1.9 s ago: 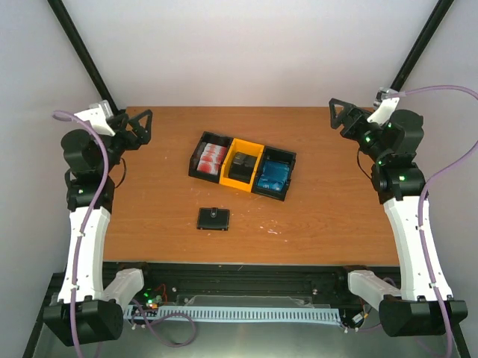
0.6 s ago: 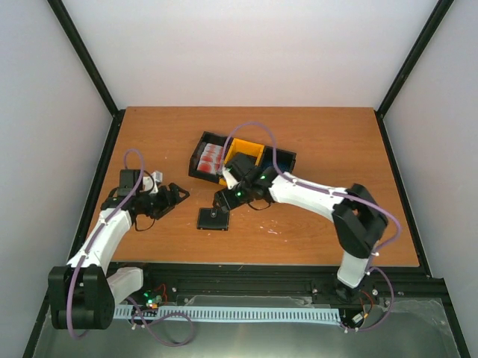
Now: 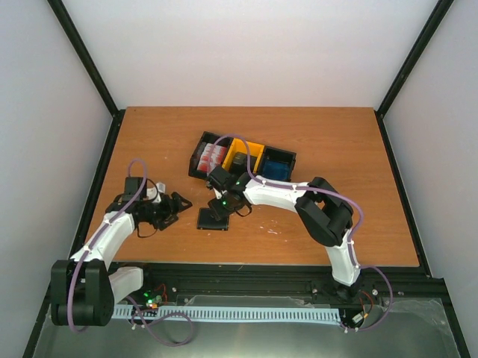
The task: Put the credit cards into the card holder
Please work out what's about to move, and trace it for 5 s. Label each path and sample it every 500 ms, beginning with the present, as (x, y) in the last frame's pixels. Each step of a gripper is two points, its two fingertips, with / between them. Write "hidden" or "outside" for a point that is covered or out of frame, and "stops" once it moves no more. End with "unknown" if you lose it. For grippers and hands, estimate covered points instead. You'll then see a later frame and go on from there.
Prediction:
black card holder: (213, 219) (218, 224) (220, 231) (220, 231) (228, 233) (231, 234) (231, 234) (232, 234) (235, 231) (235, 228) (235, 224)
robot's left gripper: (177, 218)/(191, 204) (185, 232)/(198, 217) (196, 241)/(207, 229) (201, 243)/(209, 235) (208, 232)/(212, 227) (213, 221)/(218, 216) (209, 235)/(217, 226) (216, 236)/(224, 228) (216, 231)/(223, 224) (220, 228)/(228, 220) (228, 222)/(229, 221)
robot's right gripper: (213, 214)/(225, 208) (224, 222)/(235, 218) (226, 227)/(240, 223) (219, 220)/(230, 216) (232, 233)/(241, 229) (238, 229)/(250, 225) (227, 233)/(240, 228) (231, 232)/(240, 229) (236, 227)/(243, 227) (238, 224)/(245, 226) (235, 222)/(242, 224)

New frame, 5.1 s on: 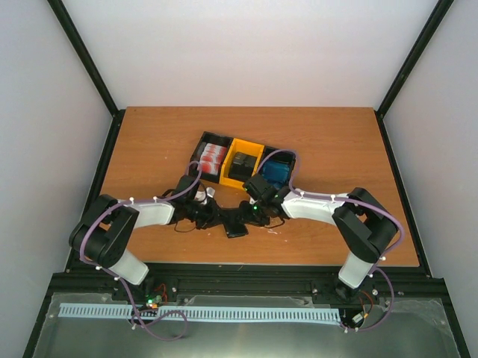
robot's right gripper: (236, 219)/(246, 220) (233, 214)/(245, 214) (235, 216)/(242, 215) (247, 217)/(252, 216) (234, 213)/(244, 212) (235, 219)/(243, 218) (241, 217)/(246, 215) (258, 219)/(266, 217) (235, 218)/(248, 216) (245, 217)/(252, 216) (243, 217)/(246, 216)

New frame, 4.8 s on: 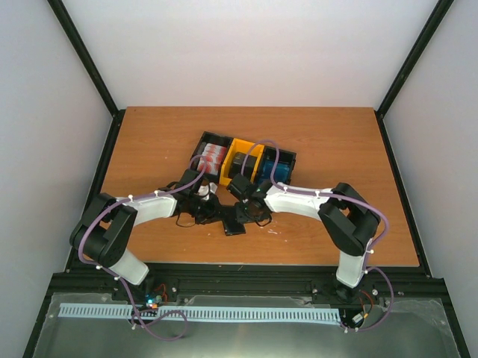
black card holder: (233, 221) (234, 221) (235, 222) (235, 223) (236, 224) (242, 224) stops
robot's left gripper: (227, 217)/(228, 216) (224, 219)/(231, 215) (218, 215)/(233, 206) (219, 216)/(234, 208) (224, 216)/(230, 213) stops
robot's right gripper: (243, 218)/(250, 217) (244, 215)/(244, 215) (247, 213)/(247, 213) (242, 210)/(243, 211) (248, 211)/(248, 211) (262, 212)/(271, 211) (244, 203)/(257, 202) (233, 220)/(248, 217) (243, 219)/(257, 216) (252, 216)/(264, 212) (237, 215)/(248, 213)

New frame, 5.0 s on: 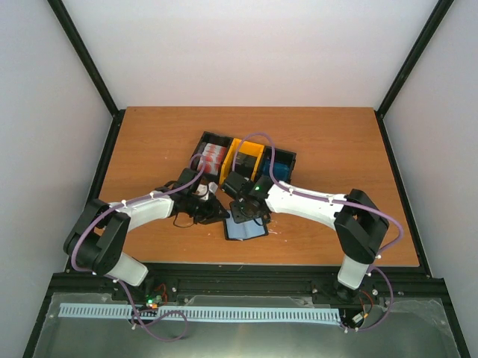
black and yellow three-bin tray: (242, 166) (242, 166) (242, 166) (242, 166) (242, 166) (243, 166) (247, 163) (251, 162) stops
robot's left gripper: (225, 218)/(229, 216) (214, 220)/(228, 214) (204, 205)/(225, 197) (193, 187)/(213, 177) (201, 190)/(216, 185) (207, 186)/(219, 183) (213, 183)/(222, 181) (218, 177)/(226, 175) (219, 177)/(228, 175) stops
robot's right gripper: (237, 215)/(248, 212) (236, 222)/(249, 219) (248, 195)/(263, 193) (261, 157)/(274, 154) (273, 176)/(282, 172) (269, 180)/(277, 175) (269, 184)/(276, 179) (270, 187)/(278, 182) (272, 187)/(284, 179) (269, 187)/(279, 182) (269, 183)/(277, 179)

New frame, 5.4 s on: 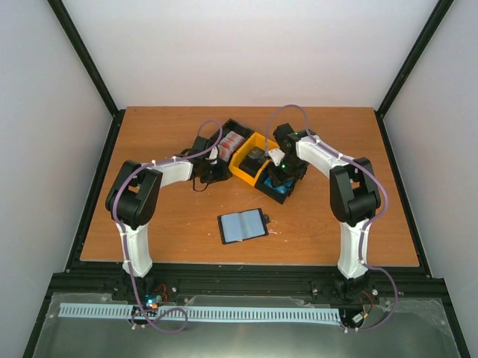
blue credit card: (279, 181) (279, 181) (277, 182) (275, 183) (275, 183) (273, 184) (273, 184) (271, 181) (272, 175) (274, 164) (267, 159)
robot's left gripper: (223, 177)/(232, 175) (226, 178)/(234, 176) (227, 178)/(235, 176) (228, 180)/(236, 178) (228, 180)/(236, 178) (228, 180)/(236, 178) (228, 180)/(236, 178) (228, 180)/(236, 178) (227, 175)/(237, 173) (235, 158)/(250, 154) (252, 158)/(261, 148)
robot's right gripper: (273, 187)/(282, 182) (271, 187)/(282, 181) (268, 187)/(276, 183) (264, 186)/(271, 183) (262, 188)/(270, 185) (261, 190)/(267, 188) (263, 194)/(269, 192) (268, 189)/(268, 189) (276, 176)/(276, 176) (275, 156)/(275, 156) (272, 161)/(272, 162)

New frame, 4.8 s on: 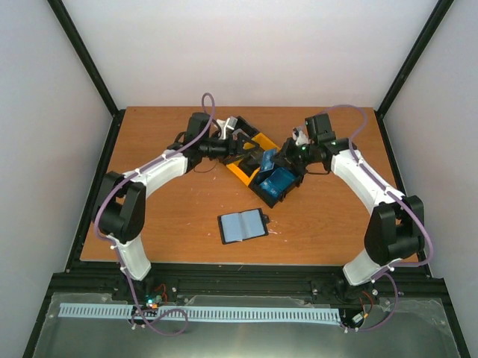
blue credit card: (268, 160) (266, 155) (264, 151) (264, 148) (264, 145) (264, 138) (264, 133) (262, 132) stops
blue credit card: hidden hidden hidden hidden hidden hidden (266, 133) (266, 131) (270, 129) (274, 126) (276, 125)
robot's left gripper: (249, 154)/(259, 147) (252, 161)/(261, 150) (262, 153)/(263, 148) (262, 153)/(264, 148) (263, 145)/(264, 144) (263, 134)/(263, 133) (263, 132)/(263, 131) (262, 132)/(262, 131) (261, 130)/(261, 129) (260, 130)/(260, 128) (254, 134)/(254, 133)
robot's right gripper: (272, 159)/(272, 160) (271, 154)/(271, 155) (267, 149)/(268, 150) (267, 148)/(267, 148) (274, 136)/(276, 142) (279, 126)/(279, 130) (277, 128)/(278, 130) (273, 128)/(274, 131) (265, 127)/(265, 127) (270, 124)/(270, 124) (284, 121)/(284, 121)

